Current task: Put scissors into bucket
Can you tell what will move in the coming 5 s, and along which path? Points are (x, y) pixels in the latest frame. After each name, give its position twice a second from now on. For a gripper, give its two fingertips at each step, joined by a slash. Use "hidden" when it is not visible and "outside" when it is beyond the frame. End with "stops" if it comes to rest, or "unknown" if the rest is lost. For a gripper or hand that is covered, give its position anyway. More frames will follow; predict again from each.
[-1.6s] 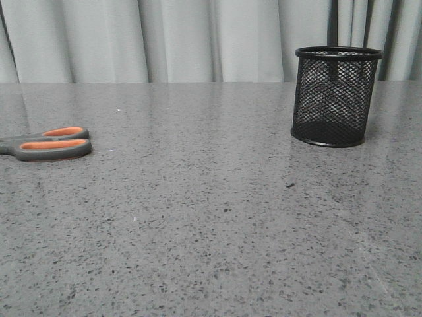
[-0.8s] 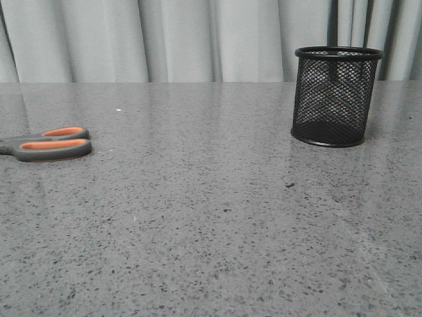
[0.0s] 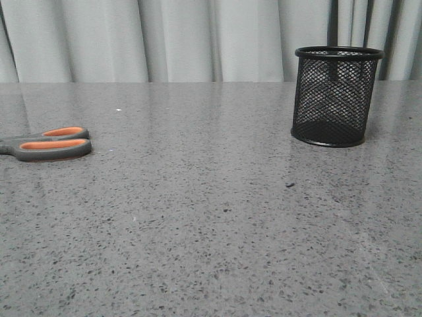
grey and orange scissors: (45, 144) (45, 144) (45, 144) (45, 144) (45, 144) (45, 144) (45, 144) (46, 144) (46, 143) (52, 111) (55, 91)
robot's left gripper: outside outside outside outside outside outside (4, 118)/outside outside outside (5, 141)/outside (12, 8)/(6, 14)

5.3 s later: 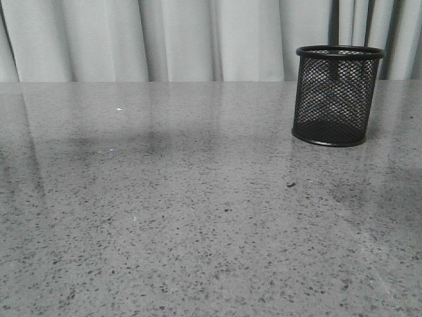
grey and orange scissors: hidden hidden hidden hidden hidden hidden (321, 18) (356, 34) (364, 42) (367, 55) (367, 55)

